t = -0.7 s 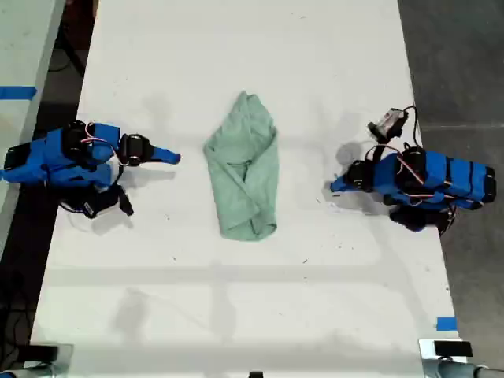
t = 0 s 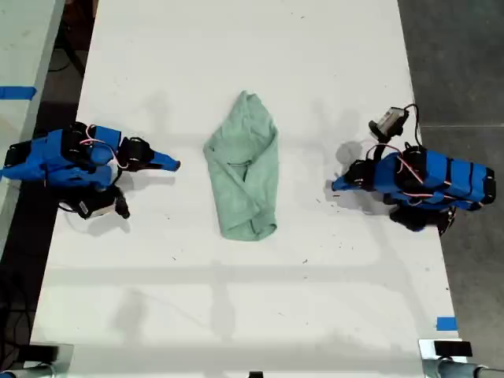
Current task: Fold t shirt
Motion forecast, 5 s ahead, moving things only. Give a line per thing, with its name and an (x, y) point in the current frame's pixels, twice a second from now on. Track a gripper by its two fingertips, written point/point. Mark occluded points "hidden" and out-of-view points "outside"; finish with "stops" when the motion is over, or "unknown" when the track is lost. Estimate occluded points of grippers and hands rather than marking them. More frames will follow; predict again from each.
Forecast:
green t-shirt: (244, 169) (244, 169) (244, 169) (240, 167) (235, 166) (235, 164) (236, 161) stops
robot's left gripper: (179, 166)/(179, 166) (213, 180)/(213, 180) (223, 216)/(236, 220) (226, 226)/(227, 226) (222, 206)/(223, 206) (220, 119)/(234, 114) (160, 80)/(160, 80) (181, 175)/(181, 175) (180, 171)/(180, 171) stops
robot's right gripper: (335, 185)/(335, 186) (311, 180)/(311, 180) (272, 208)/(288, 206) (267, 218)/(269, 217) (252, 188)/(254, 188) (266, 116)/(282, 120) (323, 110)/(325, 110) (331, 190)/(332, 190) stops

